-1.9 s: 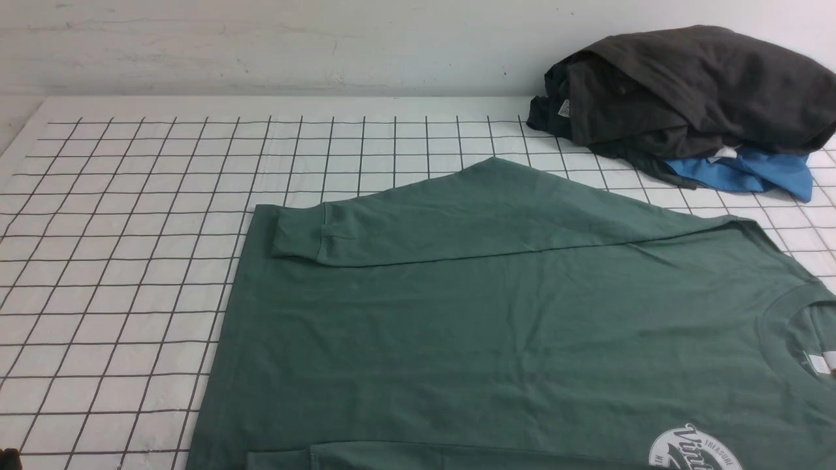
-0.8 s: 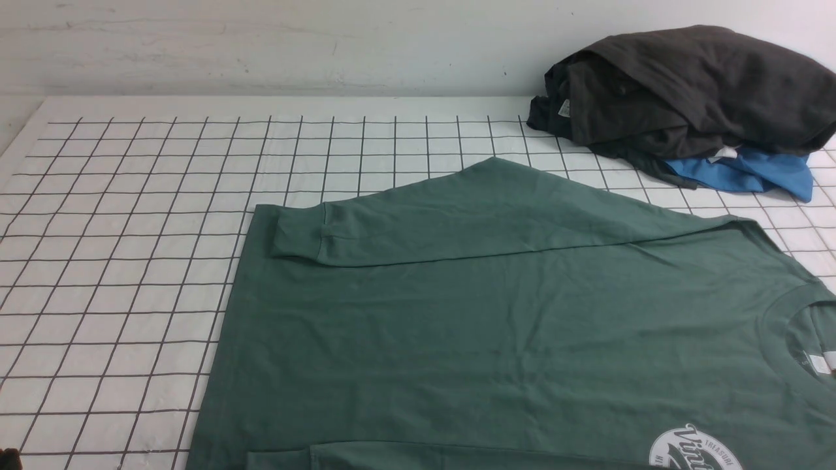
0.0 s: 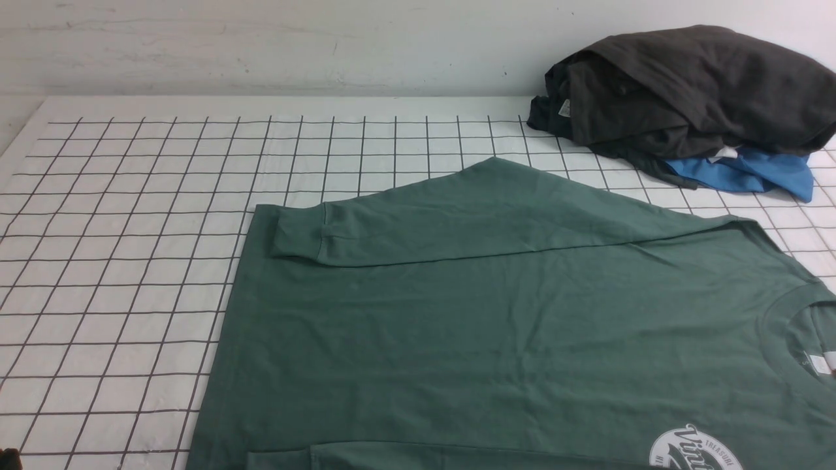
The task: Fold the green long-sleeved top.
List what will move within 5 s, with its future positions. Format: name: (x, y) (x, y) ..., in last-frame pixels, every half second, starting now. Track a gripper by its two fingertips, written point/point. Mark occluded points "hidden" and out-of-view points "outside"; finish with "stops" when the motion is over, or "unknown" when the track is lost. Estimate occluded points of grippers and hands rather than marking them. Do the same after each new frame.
robot's left gripper: (9, 467)/(9, 467) (37, 463)/(37, 463) (78, 427)/(78, 426) (87, 385)/(87, 385) (111, 418)/(111, 418) outside (251, 469)/outside (277, 454)/(289, 463) (299, 332)/(302, 335) (269, 329)/(274, 331) (248, 225)/(293, 239)
robot's right gripper: outside outside outside outside (828, 291)/(828, 291) (742, 440)/(742, 440) (746, 440)/(746, 440) (746, 440)/(746, 440) (746, 440)/(746, 440) (746, 439)/(746, 439) (760, 360)/(760, 360)

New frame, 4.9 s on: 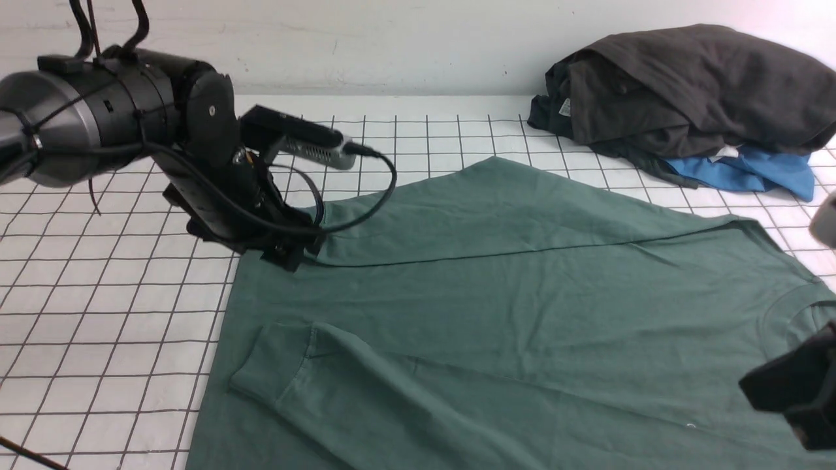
green long-sleeved top: (516, 334) (516, 334) (516, 334) (514, 339) (512, 345) (509, 350) (509, 350) (509, 350) (509, 350) (504, 353) (498, 356)
robot's left gripper: (252, 254)/(292, 269) (256, 236)/(299, 240) (286, 241)/(298, 242) (272, 246)/(274, 246) (221, 409)/(225, 409) (208, 423)/(250, 442) outside outside outside outside outside
robot's right gripper: (753, 402)/(753, 402) (735, 341)/(735, 341) (732, 343)/(732, 343) (731, 343)/(731, 343) (724, 350)/(724, 350) (674, 418)/(674, 418) (661, 445)/(661, 445) (661, 445)/(661, 445) (661, 445)/(661, 445) (661, 445)/(661, 445) outside

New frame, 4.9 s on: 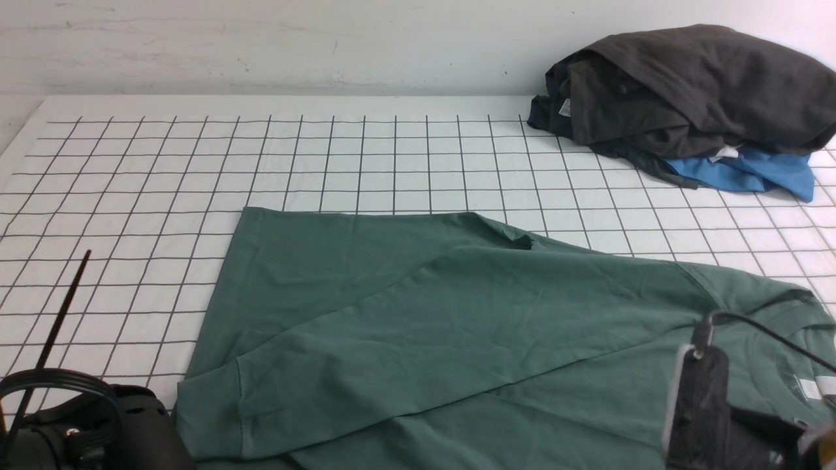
green long-sleeved top: (498, 356) (498, 356) (498, 357) (488, 354) (470, 327) (472, 303) (478, 292) stops
robot's left gripper: outside outside outside outside (186, 244)/(188, 247) (210, 196)/(212, 198) (241, 205)/(242, 207) (248, 197)/(261, 214) (203, 147)/(229, 162) (262, 195)/(262, 195) (264, 247)/(264, 247)
robot's right gripper: outside outside outside outside/(747, 469) (699, 314)/(699, 312) (668, 242)/(669, 241) (651, 236)/(652, 234) (635, 225)/(645, 212) (593, 189)/(606, 180) (645, 187)/(645, 187) outside

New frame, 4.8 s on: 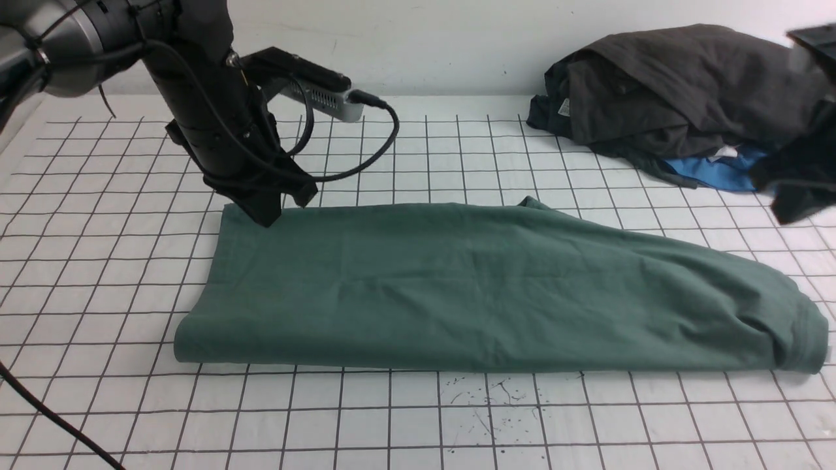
green long-sleeved top: (479, 291) (479, 291) (478, 291) (517, 280) (532, 271) (451, 277) (431, 282) (426, 287) stops
robot's left gripper: (268, 218)/(268, 218) (265, 251)/(265, 251) (266, 251)/(266, 251) (266, 250)/(266, 250) (225, 177)/(225, 177) (172, 115)/(172, 115) (133, 91)/(133, 91) (115, 96)/(115, 96) outside outside outside
robot's right gripper: (784, 217)/(784, 217) (813, 297)/outside (770, 335)/(835, 341) (788, 323)/(794, 323) (832, 130)/outside (448, 146)/(453, 144) (314, 241)/(320, 239) (345, 208)/(382, 194) (440, 188)/(440, 188) (618, 201)/(618, 200) (831, 225)/(831, 225)

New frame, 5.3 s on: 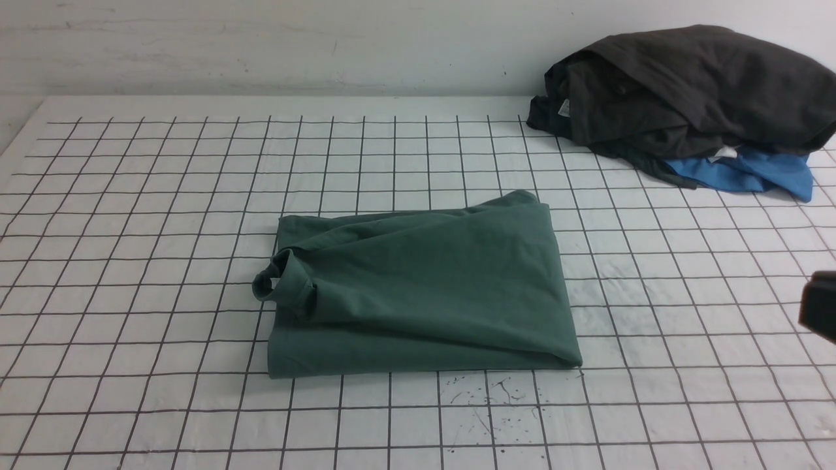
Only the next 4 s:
robot's left gripper: outside outside outside outside outside outside outside (19, 468)/(20, 468) (19, 468)/(20, 468)
robot's right gripper: (813, 293)/(813, 293) outside outside outside stops

